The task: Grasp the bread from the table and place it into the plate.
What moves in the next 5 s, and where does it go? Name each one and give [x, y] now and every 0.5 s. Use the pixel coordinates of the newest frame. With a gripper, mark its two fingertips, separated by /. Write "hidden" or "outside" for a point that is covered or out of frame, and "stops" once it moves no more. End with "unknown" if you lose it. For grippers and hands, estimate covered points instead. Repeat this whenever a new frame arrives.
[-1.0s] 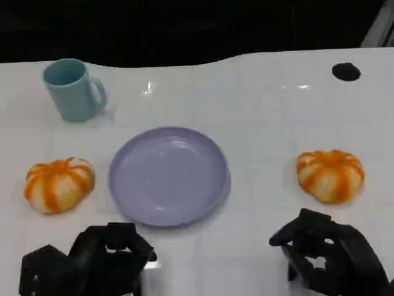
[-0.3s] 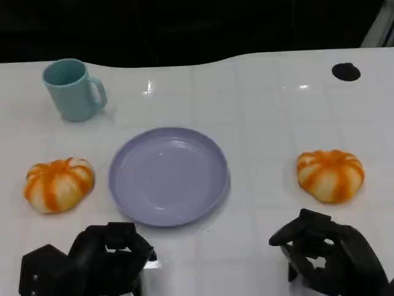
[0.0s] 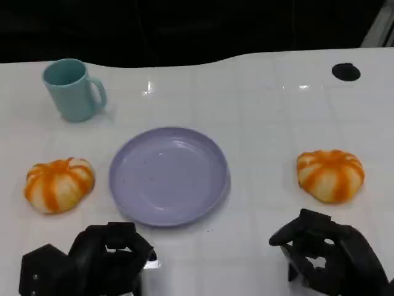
orange-striped bread roll: [331, 176] [331, 176] [331, 176] [331, 176] [331, 176] [331, 176] [334, 174] [338, 171] [334, 167] [303, 156] [272, 146]
right gripper: [291, 280]/[270, 243] [289, 274]/[269, 239] [284, 232]/[270, 198] [303, 223]/[292, 157] [310, 205]/[302, 134] [316, 205]/[308, 141] [315, 200]/[308, 150] [314, 195]/[309, 160] [307, 190]/[304, 166] [279, 181]/[276, 163] [251, 173]/[249, 160]

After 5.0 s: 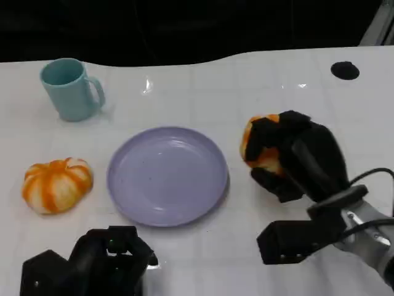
orange-striped bread roll: [272, 146] [215, 146] [183, 152] [172, 148] [151, 137] [139, 148] stops
left gripper: [139, 295]/[155, 264] [142, 295]/[159, 265] [144, 295]/[162, 266] [144, 295]/[163, 266] [145, 295]/[163, 266] [145, 295]/[163, 266] [145, 295]/[164, 265] [145, 295]/[163, 264] [145, 295]/[163, 264] [143, 295]/[161, 263] [141, 295]/[159, 263]
right gripper: [251, 173]/[249, 160] [198, 177]/[194, 164] [167, 184]/[163, 170] [162, 190]/[144, 158] [158, 184]/[135, 132] [169, 182]/[148, 140] [190, 184]/[174, 160] [217, 203]/[199, 185] [249, 226]/[236, 229] [262, 242]/[248, 237] [275, 258]/[259, 245]

